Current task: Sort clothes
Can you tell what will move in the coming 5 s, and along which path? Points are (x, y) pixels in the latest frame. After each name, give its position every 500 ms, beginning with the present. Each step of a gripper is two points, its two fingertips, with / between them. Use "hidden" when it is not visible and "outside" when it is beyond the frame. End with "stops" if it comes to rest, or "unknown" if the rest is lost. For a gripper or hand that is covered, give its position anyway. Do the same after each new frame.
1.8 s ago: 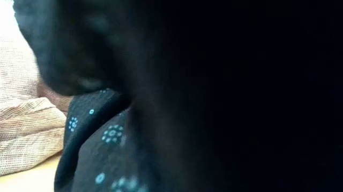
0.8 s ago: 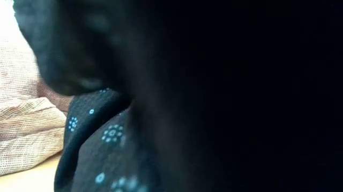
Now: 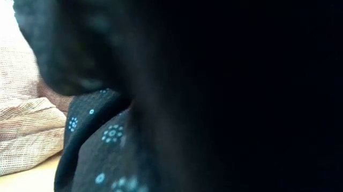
navy floral shirt: (196, 93) (196, 93) (196, 93) (207, 97) (226, 98) (238, 76) (273, 53) (250, 41) (263, 31) (283, 28) (229, 28)
black robot gripper: outside outside outside (133, 21)/(136, 18) (133, 21)/(136, 18) (146, 9)/(149, 5) outside outside outside outside outside

